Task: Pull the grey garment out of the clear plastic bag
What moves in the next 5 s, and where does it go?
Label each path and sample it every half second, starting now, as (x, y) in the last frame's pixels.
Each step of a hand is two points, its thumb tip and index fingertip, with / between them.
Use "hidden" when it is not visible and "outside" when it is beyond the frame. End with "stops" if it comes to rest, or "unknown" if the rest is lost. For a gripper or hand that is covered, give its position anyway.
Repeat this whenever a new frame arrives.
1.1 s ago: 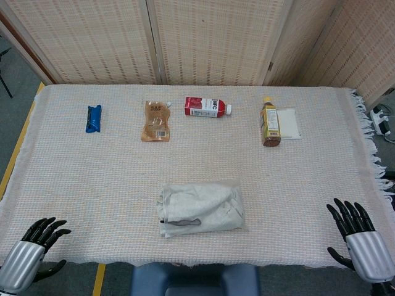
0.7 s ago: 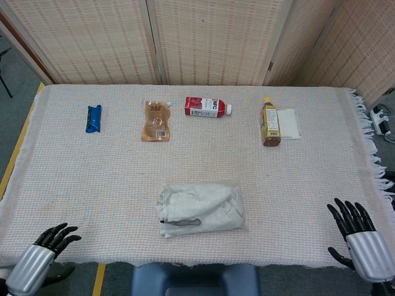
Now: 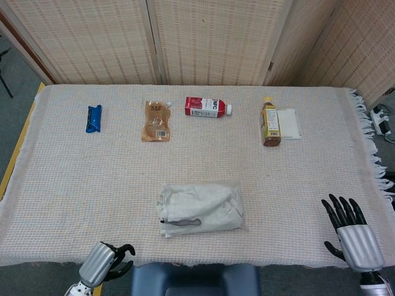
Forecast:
left robot hand: (132, 261)/(134, 255) (151, 249)/(152, 243) (160, 241)/(161, 235) (164, 237)/(165, 232) (166, 235)/(167, 232) (167, 236)/(169, 234) (169, 238)/(170, 236) (168, 237)/(169, 235) stops
right robot hand: (325, 242)/(322, 200) (322, 240)/(318, 199) (323, 240)/(320, 198) (324, 240)/(321, 198) (324, 240)/(320, 198) (307, 236)/(304, 202) (280, 229)/(277, 210) (257, 226)/(260, 217) (250, 225)/(253, 219) (246, 225)/(248, 219) (246, 222)/(248, 218)

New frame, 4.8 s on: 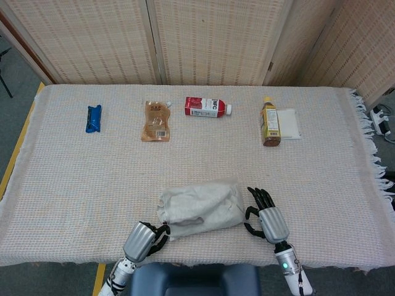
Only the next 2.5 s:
grey garment: (201, 208) (202, 208) (193, 211) (172, 226) stops
clear plastic bag: (204, 207) (206, 207) (230, 201) (264, 201) (266, 205) (267, 207)
left robot hand: (167, 236)/(169, 234) (165, 234)/(167, 232) (140, 218)/(142, 216) (115, 210)/(117, 208) (119, 218)/(117, 192) (121, 223)/(117, 183)
right robot hand: (244, 223)/(247, 219) (248, 220)/(249, 218) (276, 206)/(278, 203) (310, 197)/(312, 194) (330, 210)/(337, 182) (343, 218)/(352, 175)

